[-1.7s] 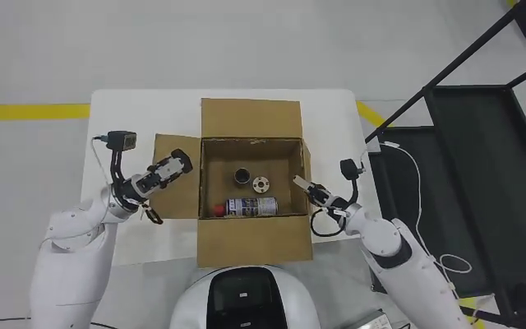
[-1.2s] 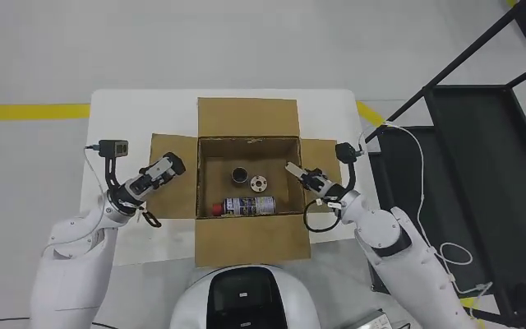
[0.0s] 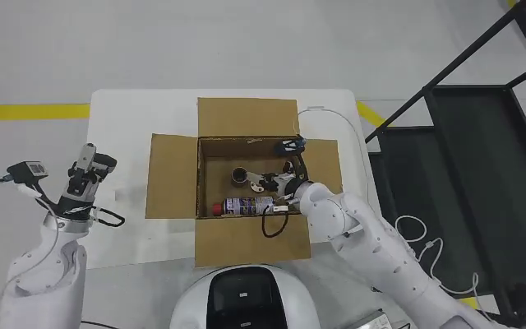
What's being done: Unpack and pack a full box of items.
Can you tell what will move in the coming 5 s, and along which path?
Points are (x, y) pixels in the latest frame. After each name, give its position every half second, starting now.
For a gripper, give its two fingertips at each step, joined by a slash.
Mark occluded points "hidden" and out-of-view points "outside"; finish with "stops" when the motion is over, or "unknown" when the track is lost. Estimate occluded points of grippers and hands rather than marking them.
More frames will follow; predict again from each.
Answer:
robot's right gripper: (245, 176)/(284, 168) (245, 176)/(284, 168) (245, 176)/(284, 168) (245, 176)/(284, 168) (234, 181)/(274, 163) (228, 182)/(266, 161) (228, 182)/(266, 161) (221, 194)/(255, 167) (219, 191)/(250, 164) (222, 189)/(247, 167) (225, 180)/(235, 171)

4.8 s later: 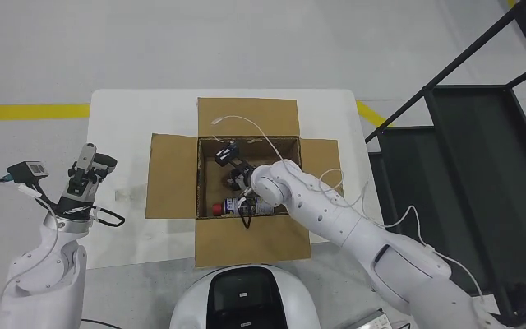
hollow metal cylinder: (232, 181) (231, 181) (231, 180) (231, 180) (244, 176) (282, 168) (339, 169) (362, 174) (363, 175) (362, 174) (359, 173)
robot's right gripper: (228, 182)/(238, 173) (224, 182)/(234, 172) (222, 186)/(233, 175) (222, 186)/(233, 175) (223, 186)/(234, 175) (274, 171)/(286, 163) (336, 167)/(348, 164) (356, 171)/(367, 171) (355, 172)/(367, 173) (360, 169)/(372, 172) (352, 166)/(363, 169)

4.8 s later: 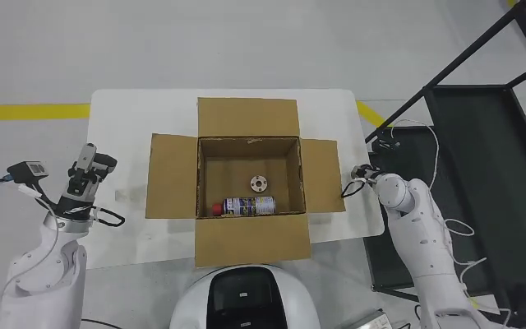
robot's right gripper: (354, 167)/(365, 170) (349, 166)/(362, 170) (351, 155)/(385, 168) (340, 144)/(382, 145) (267, 181)/(305, 152) (251, 192)/(287, 159) stops

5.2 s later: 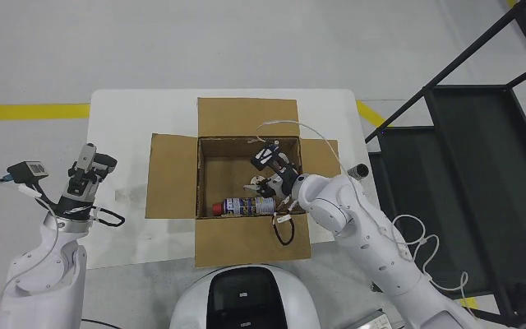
robot's right gripper: (243, 191)/(276, 158) (238, 191)/(271, 166) (239, 191)/(272, 166) (239, 195)/(270, 171) (239, 197)/(270, 174) (244, 194)/(266, 178) (247, 185)/(257, 177) (251, 187)/(261, 179) (249, 189)/(261, 180) (248, 189)/(262, 179) (243, 185)/(257, 174)

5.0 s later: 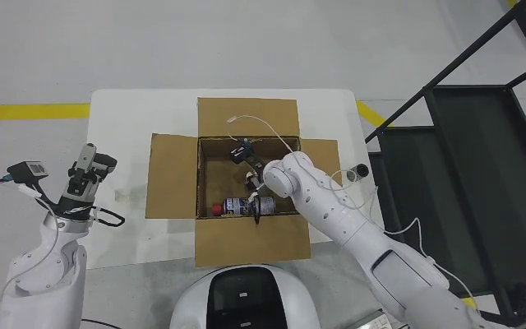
round metal flange with holes: (254, 178) (253, 174) (259, 173) (264, 172) (276, 172) (312, 178) (348, 183) (355, 191) (363, 198) stops
robot's right gripper: (243, 185)/(257, 174) (241, 183)/(256, 171) (242, 183)/(256, 171) (242, 183)/(256, 171) (267, 181)/(282, 168) (325, 182)/(340, 177) (332, 186)/(347, 182) (341, 189)/(357, 186) (353, 201)/(370, 201) (349, 193)/(365, 194) (347, 191)/(362, 192)

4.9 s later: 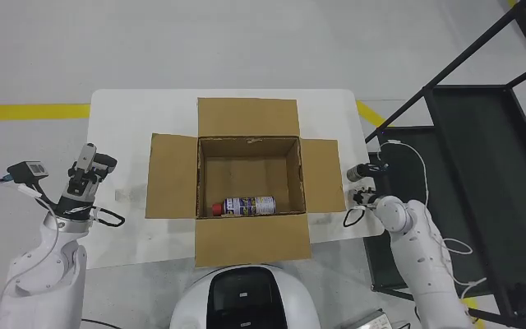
robot's right gripper: (347, 191)/(363, 192) (342, 191)/(374, 195) (353, 175)/(383, 178) (286, 183)/(318, 161) (272, 191)/(304, 165) (259, 198)/(290, 163) (241, 216)/(255, 171) stops

